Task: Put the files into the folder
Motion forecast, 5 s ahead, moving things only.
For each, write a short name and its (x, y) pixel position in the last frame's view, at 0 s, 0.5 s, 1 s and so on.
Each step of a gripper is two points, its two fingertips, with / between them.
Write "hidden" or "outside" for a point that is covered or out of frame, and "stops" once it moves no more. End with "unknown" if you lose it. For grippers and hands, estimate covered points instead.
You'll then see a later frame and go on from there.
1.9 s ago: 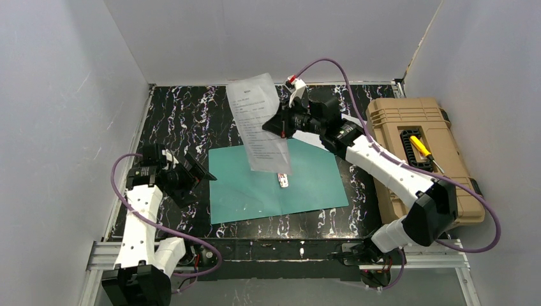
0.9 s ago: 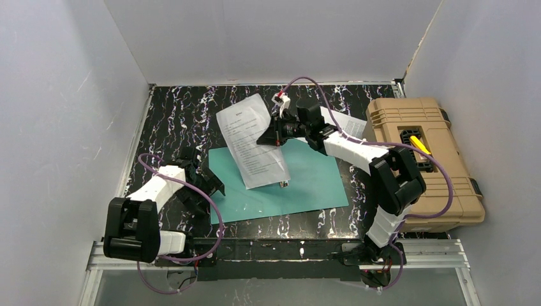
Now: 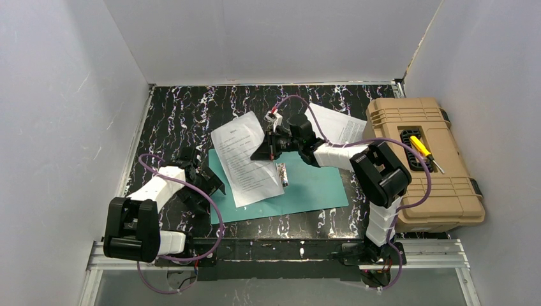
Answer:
white sheet with short printed lines: (247, 160) (244, 164) (243, 171) (243, 175) (243, 176) (243, 178) stops
robot's left gripper: (207, 211)/(225, 194) (215, 210)/(232, 192) (215, 210)/(232, 192) (215, 210)/(232, 192) (215, 210)/(232, 192) (215, 210)/(232, 192) (215, 210)/(232, 192) (206, 208)/(225, 192) (207, 197)/(228, 185) (228, 199)/(243, 196) (235, 203)/(241, 202)
robot's right gripper: (251, 157)/(251, 157) (249, 162)/(249, 162) (249, 168)/(249, 168) (250, 171)/(250, 171) (248, 173)/(248, 173) (245, 178)/(245, 178) (246, 178)/(250, 179) (256, 168)/(268, 167) (272, 167)/(284, 164) (284, 175)/(292, 173) (282, 178)/(285, 177)

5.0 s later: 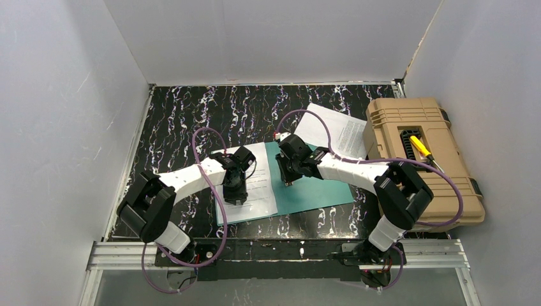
robot's right gripper: (282, 178)/(285, 177) (284, 182)/(286, 181) (285, 183)/(285, 183) (286, 184)/(286, 184) (287, 183)/(287, 183) (289, 182)/(289, 182) (293, 180)/(293, 180) (290, 174)/(290, 174) (296, 164)/(296, 164) (296, 179)/(296, 179) (286, 177)/(286, 177)

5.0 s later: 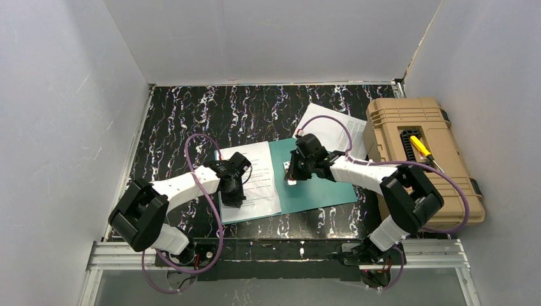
white sheet with short printed lines: (249, 182) (249, 182) (249, 182) (249, 182) (249, 182) (249, 182) (232, 185) (222, 188) stops
teal folder with metal clip: (286, 178) (286, 178) (286, 178) (286, 178) (286, 178) (286, 178) (269, 180) (259, 182) stops
robot's left gripper: (238, 206)/(239, 205) (237, 206)/(238, 206) (236, 206)/(238, 206) (232, 206)/(233, 206) (224, 203)/(233, 201) (218, 202)/(235, 199) (216, 202)/(235, 199) (212, 202)/(233, 198) stops
robot's right gripper: (286, 177)/(286, 177) (284, 166)/(284, 166) (283, 155)/(283, 155) (292, 155)/(303, 154) (291, 166)/(302, 166) (280, 171)/(292, 170) (265, 174)/(277, 172) (254, 175)/(266, 172) (266, 162)/(284, 157) (290, 134)/(312, 130) (296, 130)/(317, 130)

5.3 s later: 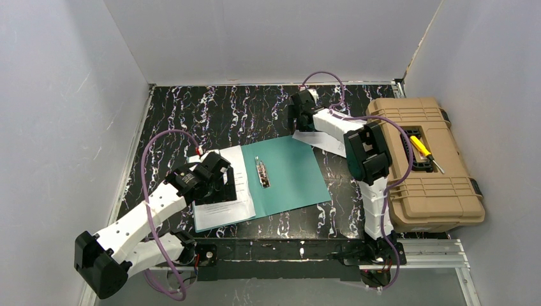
white sheet with dense printed paragraph: (330, 133) (331, 133) (333, 133) (335, 133) (317, 132) (289, 138) (273, 144) (268, 148) (258, 161) (246, 172) (243, 164)
robot's left gripper: (211, 200)/(233, 197) (211, 198)/(234, 195) (211, 197)/(233, 195) (209, 194)/(232, 192) (206, 192)/(230, 188) (207, 186)/(229, 176) (224, 183)/(237, 167) (225, 176)/(227, 156) (224, 167)/(221, 146) (224, 162)/(221, 147) (223, 157)/(223, 156)
robot's right gripper: (295, 129)/(315, 130) (298, 130)/(312, 130) (304, 128)/(308, 128) (308, 130)/(308, 130) (303, 124)/(303, 124) (286, 139)/(286, 139) (282, 157)/(282, 157) (283, 171)/(283, 171) (283, 184)/(283, 184) (268, 198)/(268, 198) (268, 194)/(268, 193)

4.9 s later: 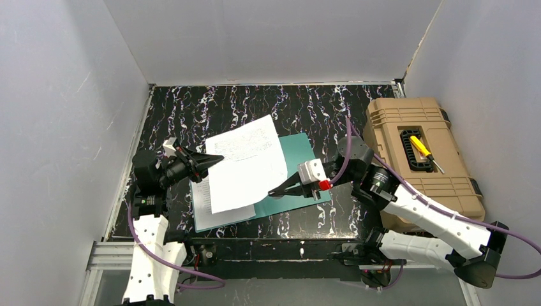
white sheet with dense printed paragraph: (245, 165) (235, 163) (228, 160) (235, 157) (235, 162) (239, 161) (247, 162) (251, 161) (252, 155) (259, 152) (278, 156)
robot's left gripper: (223, 157)/(223, 156) (222, 153)/(221, 152) (221, 142)/(221, 141) (224, 143)/(225, 143) (227, 149)/(227, 149) (224, 151)/(224, 151) (225, 150)/(224, 150) (224, 149)/(223, 149) (226, 147)/(226, 152) (216, 156)/(228, 155) (213, 172)/(229, 163)
robot's right gripper: (268, 193)/(268, 193) (282, 201)/(279, 171) (276, 181)/(286, 156) (262, 173)/(274, 155) (254, 172)/(261, 154) (258, 172)/(263, 155) (264, 179)/(261, 166) (269, 177)/(268, 172) (269, 170)/(269, 170) (277, 159)/(277, 159) (291, 159)/(291, 159)

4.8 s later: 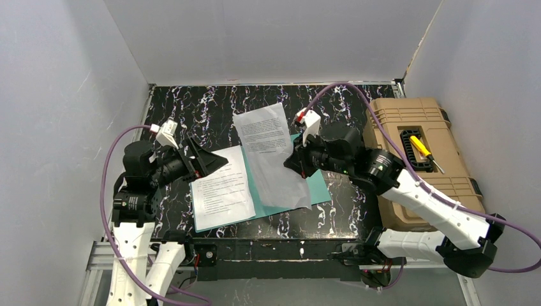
white sheet with dense printed paragraph: (272, 158) (289, 151) (288, 153) (288, 155) (288, 157) (287, 158) (289, 165) stops
robot's left gripper: (212, 164)/(227, 158) (215, 180)/(232, 170) (215, 186)/(233, 176) stops
robot's right gripper: (285, 162)/(285, 162) (297, 152)/(297, 152) (296, 149)/(296, 149) (295, 150)/(295, 150) (295, 152)/(295, 152) (294, 154)/(294, 154) (292, 159)/(292, 159) (292, 160)/(292, 160) stops

